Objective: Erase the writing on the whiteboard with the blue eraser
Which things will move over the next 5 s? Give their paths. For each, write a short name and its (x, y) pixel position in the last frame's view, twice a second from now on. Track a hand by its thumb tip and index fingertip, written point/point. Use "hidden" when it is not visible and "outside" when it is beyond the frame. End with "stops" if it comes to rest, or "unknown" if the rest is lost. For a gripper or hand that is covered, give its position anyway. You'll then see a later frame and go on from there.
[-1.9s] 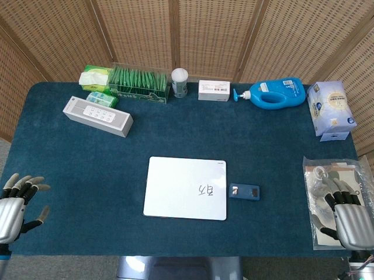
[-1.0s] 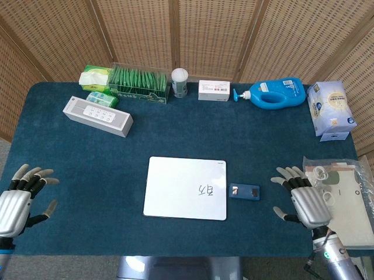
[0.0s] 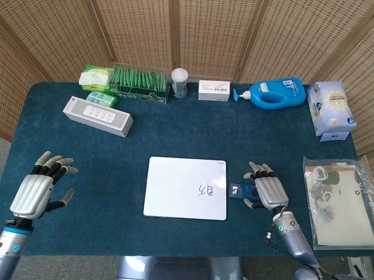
blue eraser: (244, 192) (244, 192) (244, 192) (244, 192) (244, 192) (243, 192) (233, 190) (207, 193) (192, 194) stops
left robot hand: (73, 189)/(77, 171) (71, 190)/(75, 171) (72, 189)/(76, 171) (71, 188)/(76, 171) (71, 188)/(75, 170) (71, 188)/(75, 170) (70, 188)/(74, 169) (65, 187)/(69, 168) (60, 187)/(64, 167) (57, 186)/(60, 166) (57, 186)/(61, 166)
right robot hand: (245, 199)/(244, 177) (246, 201)/(245, 180) (248, 201)/(248, 180) (250, 201)/(250, 182) (250, 201)/(251, 183) (250, 200)/(249, 183) (240, 198)/(239, 181) (215, 201)/(213, 183) (200, 200)/(196, 183) (199, 201)/(195, 183) (202, 200)/(198, 183)

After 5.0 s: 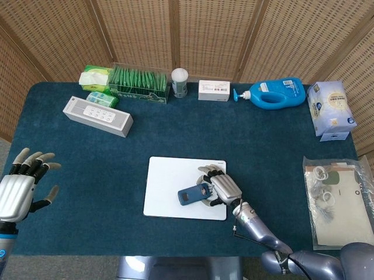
blue eraser: (194, 194) (203, 188) (195, 190) (196, 191) (205, 190) (205, 188) (194, 190) (191, 189) (196, 189) (196, 188) (191, 190)
left robot hand: (57, 186)/(61, 166) (60, 186)/(63, 166) (54, 186)/(57, 167) (52, 187)/(55, 167) (54, 187)/(57, 167) (55, 187)/(58, 167) (54, 186)/(57, 167) (53, 186)/(57, 166) (53, 186)/(56, 166) (52, 186)/(55, 166) (49, 186)/(52, 166)
right robot hand: (202, 200)/(198, 183) (212, 194)/(207, 177) (204, 196)/(199, 179) (204, 197)/(200, 181) (213, 196)/(209, 179) (213, 194)/(209, 177) (202, 197)/(198, 180) (199, 195)/(195, 179) (203, 195)/(200, 179) (204, 195)/(200, 178) (199, 196)/(195, 179)

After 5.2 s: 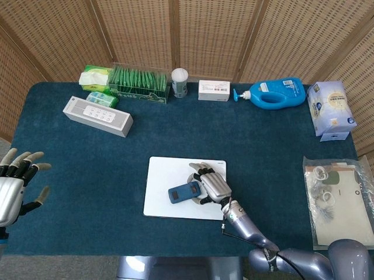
blue eraser: (184, 192) (197, 188) (207, 181) (195, 185) (202, 186) (207, 183) (205, 181) (205, 190) (207, 189) (207, 186) (197, 191)
left robot hand: (47, 187)/(50, 166) (52, 186)/(55, 166) (56, 185)/(59, 165) (52, 185)/(55, 165) (53, 185)/(56, 165) (54, 185)/(56, 165) (53, 184)/(56, 165) (50, 184)/(53, 163) stops
right robot hand: (192, 198)/(188, 182) (205, 194)/(201, 178) (214, 188)/(211, 171) (203, 192)/(199, 175) (210, 192)/(206, 176) (214, 190)/(211, 173) (212, 189)/(209, 171) (212, 197)/(209, 180) (215, 196)/(212, 179) (215, 194)/(212, 177) (205, 198)/(202, 181)

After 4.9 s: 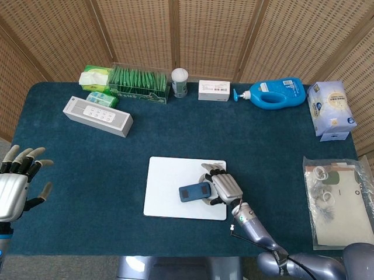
blue eraser: (195, 192) (214, 184) (211, 179) (199, 189) (210, 189) (230, 179) (215, 181) (233, 173) (249, 169) (254, 169) (256, 169)
left robot hand: (50, 183)/(53, 163) (52, 182)/(54, 162) (55, 182)/(58, 162) (54, 183)/(57, 163) (55, 183)/(58, 163) (58, 182)/(61, 162) (58, 182)/(61, 162) (57, 184)/(60, 164) (57, 184)/(59, 165) (57, 184)/(59, 165) (53, 187)/(55, 166)
right robot hand: (202, 199)/(199, 182) (221, 191)/(220, 174) (218, 186)/(216, 169) (206, 196)/(204, 179) (218, 196)/(216, 179) (237, 188)/(236, 171) (223, 189)/(221, 171) (239, 181)/(238, 164) (255, 178)/(255, 161) (262, 176)/(264, 151) (278, 170)/(282, 141)

